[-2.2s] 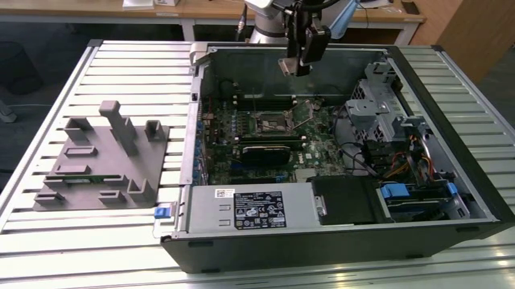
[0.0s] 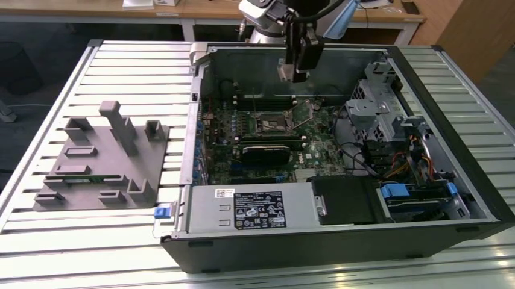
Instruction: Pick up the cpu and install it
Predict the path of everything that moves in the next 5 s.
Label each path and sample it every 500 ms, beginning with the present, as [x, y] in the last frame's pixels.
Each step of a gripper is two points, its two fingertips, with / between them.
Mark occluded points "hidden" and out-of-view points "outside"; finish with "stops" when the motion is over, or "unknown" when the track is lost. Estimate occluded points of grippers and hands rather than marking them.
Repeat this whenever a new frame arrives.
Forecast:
silver CPU chip: [291, 72] [290, 77] [289, 81] [288, 84] [286, 88] [286, 88] [285, 89] [284, 90] [284, 90] [283, 92] [281, 94]
gripper: [297, 88]/[291, 72] [296, 91]/[290, 75] [295, 95]/[289, 79] [294, 99]/[288, 83] [293, 103]/[287, 86] [292, 103]/[286, 87] [291, 102]/[285, 87] [289, 102]/[284, 86] [288, 102]/[283, 87] [286, 103]/[281, 89] [285, 106]/[280, 91]

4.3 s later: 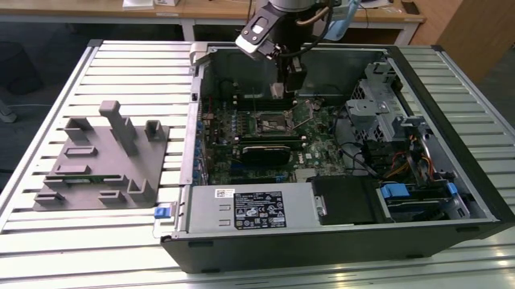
silver CPU chip: [283, 91] [282, 93] [280, 96] [280, 98] [279, 101] [278, 104] [278, 104] [277, 107] [277, 108] [277, 111] [276, 113]
gripper: [287, 103]/[282, 88] [285, 105]/[281, 90] [284, 108]/[280, 93] [284, 111]/[280, 96] [282, 114]/[279, 99] [282, 115]/[278, 101] [281, 117]/[278, 102] [281, 119]/[278, 105] [281, 121]/[277, 106] [280, 123]/[277, 108] [279, 125]/[276, 111]

